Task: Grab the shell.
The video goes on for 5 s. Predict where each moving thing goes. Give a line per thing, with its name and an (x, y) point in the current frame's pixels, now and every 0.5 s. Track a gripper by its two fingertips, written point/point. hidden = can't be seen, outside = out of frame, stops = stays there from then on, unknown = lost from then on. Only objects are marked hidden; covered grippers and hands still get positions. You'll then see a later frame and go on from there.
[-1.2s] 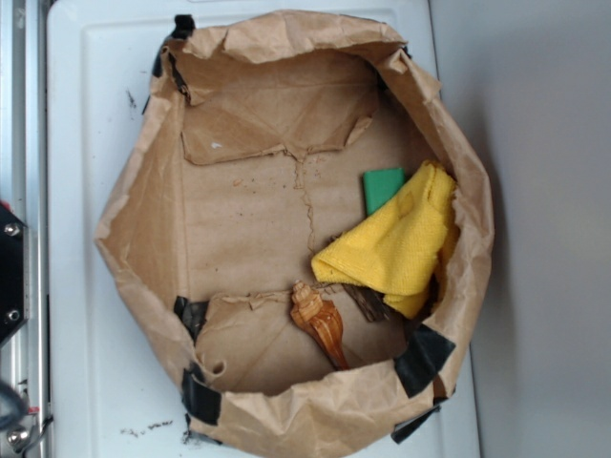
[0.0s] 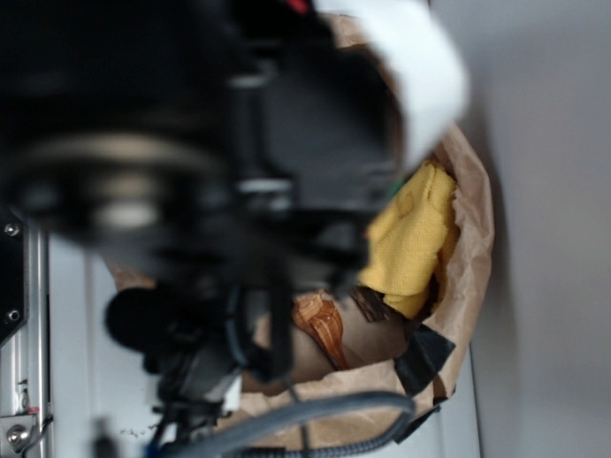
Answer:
black robot gripper: (253, 172)/(253, 267) (255, 186)/(251, 274) (232, 227)/(220, 301) (265, 308)/(254, 366) (282, 322)/(270, 382) (301, 310)/(286, 374) (348, 262)/(329, 334) (338, 291)/(314, 358) (329, 281)/(305, 348) (319, 254)/(294, 320) (321, 248)/(293, 310)

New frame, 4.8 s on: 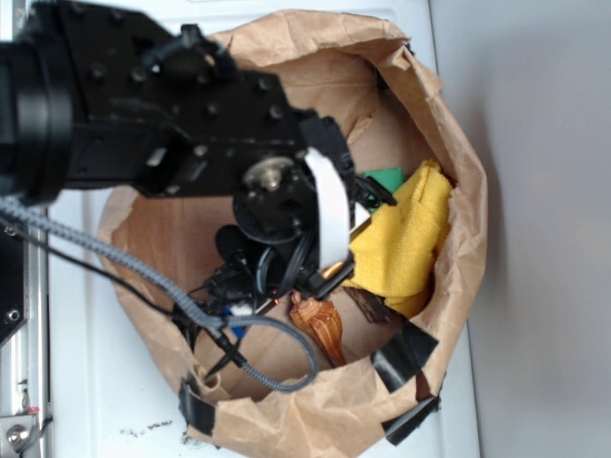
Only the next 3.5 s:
orange spiral shell: (318, 322) hidden hidden hidden (327, 336) hidden hidden (305, 230)
black robot gripper: (315, 229)/(286, 291) (331, 277)/(302, 339) (348, 310)/(320, 367) (343, 302)/(313, 359) (338, 294)/(306, 351) (332, 300)/(306, 346) (325, 315)/(310, 343) (315, 229)/(302, 266)

